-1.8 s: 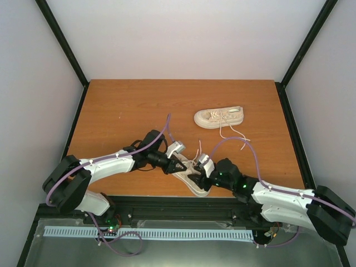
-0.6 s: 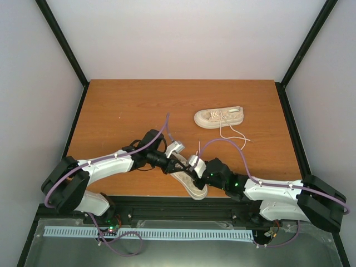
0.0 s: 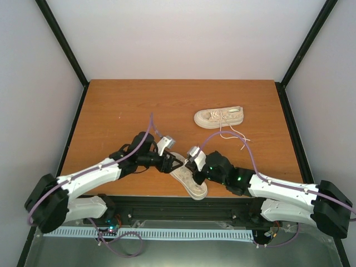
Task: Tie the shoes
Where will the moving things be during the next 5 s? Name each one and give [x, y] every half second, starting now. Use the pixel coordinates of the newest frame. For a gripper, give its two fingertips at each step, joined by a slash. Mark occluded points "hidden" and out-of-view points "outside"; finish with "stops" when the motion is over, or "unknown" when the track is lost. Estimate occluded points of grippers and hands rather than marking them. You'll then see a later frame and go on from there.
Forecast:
robot's left gripper: [175, 158]/[182, 164] [173, 166]/[178, 171] [177, 173]/[181, 178] [183, 172]/[186, 176] [185, 171]/[187, 173] [187, 172]/[189, 175] [188, 169]/[191, 172] [187, 165]/[191, 169] [187, 165]/[192, 170] [190, 167]/[195, 173] [190, 164]/[195, 170]
robot's right gripper: [185, 164]/[186, 163] [190, 170]/[190, 169] [188, 170]/[188, 170] [186, 166]/[187, 166] [186, 165]/[187, 165] stops

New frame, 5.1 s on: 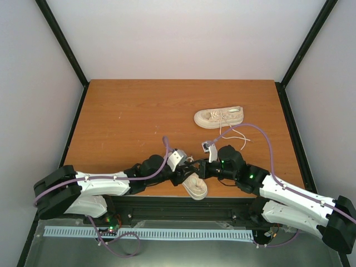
robot's left gripper: [190, 164]/[195, 170] [191, 166]/[192, 166] [185, 165]/[186, 166] [181, 162]/[181, 163] [165, 158]/[165, 158] [164, 168]/[164, 168] [165, 162]/[165, 162] [161, 157]/[162, 157] [162, 156]/[163, 156] [162, 156]/[163, 156] [155, 151]/[155, 151]
robot's right gripper: [189, 164]/[189, 164] [189, 163]/[189, 163] [190, 163]/[190, 163] [189, 164]/[196, 163] [194, 164]/[206, 162] [194, 184]/[205, 182] [185, 188]/[196, 184] [197, 165]/[210, 165] [193, 164]/[205, 167] [190, 168]/[199, 171] [206, 156]/[206, 156]

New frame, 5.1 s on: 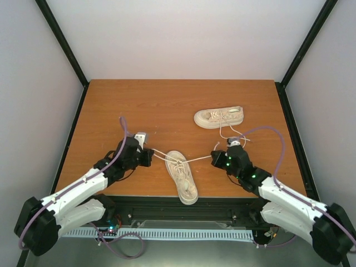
cream lace-up sneaker: [181, 177] [181, 177] [181, 177] [181, 177] [181, 177] [181, 177] [181, 177] [178, 158] [177, 151] stops
robot's left gripper: [152, 151]/[152, 151] [142, 166]/[142, 166] [143, 175]/[143, 175] [142, 178]/[142, 178] [141, 178]/[156, 173] [153, 166]/[167, 162] [159, 167]/[173, 164] [160, 143]/[176, 144] [160, 149]/[172, 152] [161, 156]/[167, 157] [164, 154]/[164, 154]
robot's right gripper: [213, 152]/[213, 152] [225, 154]/[226, 154] [232, 162]/[232, 162] [233, 165]/[233, 165] [222, 153]/[234, 159] [188, 163]/[199, 162] [183, 165]/[187, 165] [185, 151]/[186, 151] [184, 139]/[185, 139] [184, 139]/[187, 139] [195, 143]/[207, 142]

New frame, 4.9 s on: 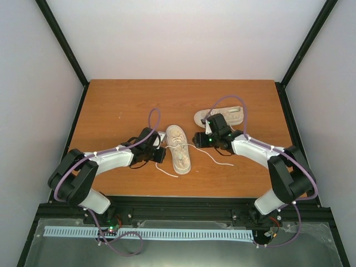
robot's left gripper: [164, 154]/[164, 154] [165, 152]/[165, 152] [166, 149]/[166, 149] [159, 149]/[159, 149] [159, 148]/[160, 148] [176, 142]/[176, 142] stops
robot's right gripper: [193, 140]/[205, 140] [204, 154]/[212, 153] [209, 153]/[210, 153] [222, 142]/[222, 142] [224, 143]/[224, 143] [225, 145]/[238, 149] [220, 137]/[233, 142] [216, 134]/[231, 136] [226, 145]/[226, 145] [217, 118]/[217, 118] [174, 114]/[186, 113]

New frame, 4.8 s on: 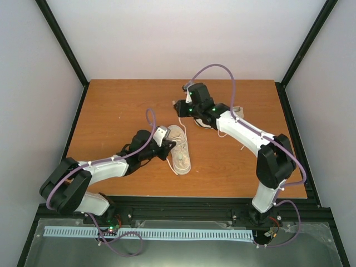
robot's left gripper: [175, 143]/[176, 143] [176, 143]/[176, 143] [176, 144]/[176, 144] [176, 144]/[177, 144] [159, 130]/[173, 138] [150, 125]/[161, 127] [155, 122]/[164, 125] [157, 122]/[162, 124] [157, 123]/[157, 123] [164, 108]/[165, 108] [150, 136]/[150, 136]
robot's right gripper: [175, 106]/[181, 106] [183, 134]/[192, 131] [175, 141]/[180, 137] [175, 142]/[176, 141] stops

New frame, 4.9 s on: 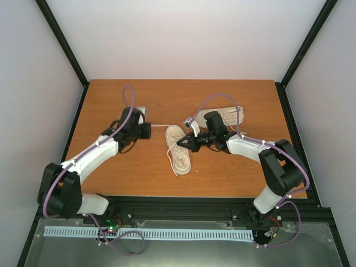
robot's left gripper: [149, 128]/[149, 128] [167, 155]/[167, 155] [196, 162]/[196, 162] [180, 156]/[192, 160] [168, 142]/[176, 144] [172, 143]/[176, 145] [175, 144]/[175, 144] [174, 145]/[174, 145] [174, 145]/[174, 145] [174, 146]/[174, 147] [174, 152]/[174, 152]
robot's right gripper: [177, 144]/[178, 143] [178, 142]/[178, 141] [180, 140]/[181, 140] [179, 141]/[179, 141] [178, 141]/[178, 141] [178, 142]/[178, 142] [178, 144]/[183, 138] [187, 159]/[192, 155] [186, 162]/[190, 159] [189, 158]/[189, 157] [186, 145]/[186, 145]

